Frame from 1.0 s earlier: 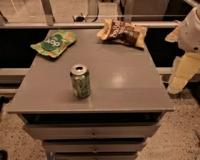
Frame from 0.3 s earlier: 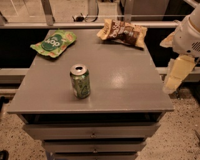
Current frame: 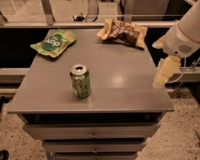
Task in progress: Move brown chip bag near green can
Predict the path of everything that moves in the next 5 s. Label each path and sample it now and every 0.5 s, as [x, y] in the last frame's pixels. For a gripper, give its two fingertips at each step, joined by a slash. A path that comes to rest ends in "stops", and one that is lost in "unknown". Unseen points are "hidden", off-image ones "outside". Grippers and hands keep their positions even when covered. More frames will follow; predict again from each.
brown chip bag: [123, 33] [123, 33] [123, 33] [123, 33] [123, 33] [122, 33] [121, 33] [116, 34] [112, 35] [111, 46] [111, 60]
robot gripper: [156, 87]/[152, 46] [139, 72]/[141, 35] [130, 58]/[137, 24] [126, 49]/[138, 18] [125, 44]/[139, 16] [124, 44]/[136, 22] [126, 40]/[132, 30] [123, 36]/[128, 27] [120, 32]/[124, 24] [119, 42]/[123, 32] [120, 57]/[123, 47]

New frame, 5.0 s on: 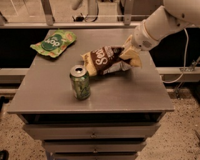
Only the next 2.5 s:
brown chip bag: [111, 60] [111, 64] [112, 67] stops
robot gripper: [120, 57]/[123, 47] [119, 62]/[122, 52] [119, 67]/[123, 56] [123, 77]/[125, 48] [134, 77]/[135, 40] [142, 75]/[143, 38]

